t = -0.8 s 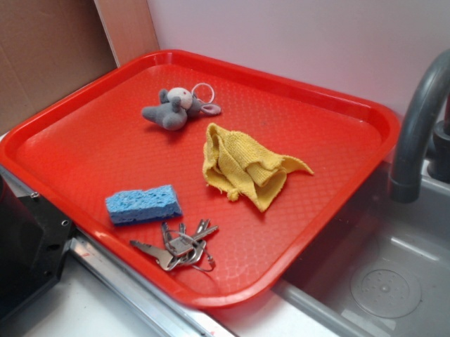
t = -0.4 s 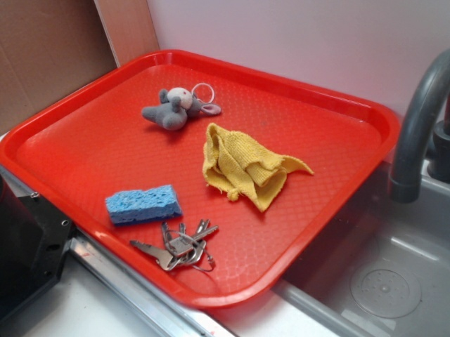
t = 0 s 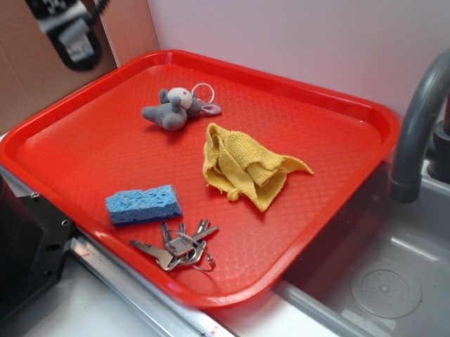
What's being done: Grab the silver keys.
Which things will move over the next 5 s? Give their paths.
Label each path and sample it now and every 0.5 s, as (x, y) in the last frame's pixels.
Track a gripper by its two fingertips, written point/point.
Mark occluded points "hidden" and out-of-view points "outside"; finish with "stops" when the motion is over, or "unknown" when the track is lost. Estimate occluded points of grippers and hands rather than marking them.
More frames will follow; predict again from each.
silver keys on ring: (179, 246) (179, 246) (179, 246) (179, 246) (179, 246) (179, 246) (179, 246) (179, 246) (179, 246) (167, 237) (110, 191)
robot's right gripper: (76, 34)/(91, 61) (171, 135)/(159, 182) (177, 193)/(142, 247) (222, 199)/(184, 250) (223, 199)/(185, 250) (214, 262)/(165, 320) (201, 254)/(153, 315) (182, 236)/(145, 291) (213, 262)/(195, 288) (217, 271)/(206, 286) (121, 189)/(113, 204)

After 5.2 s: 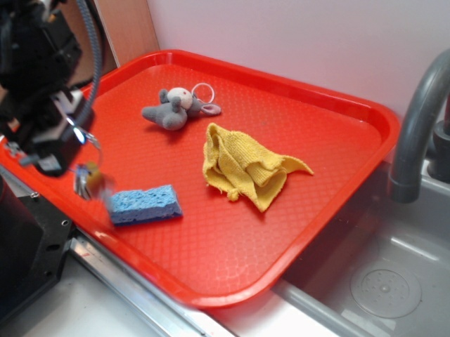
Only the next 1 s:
silver keys on ring: (87, 172) (68, 94) (74, 44)
robot's right gripper: (88, 142)/(82, 155) (63, 70)/(65, 75) (79, 24)/(80, 28)

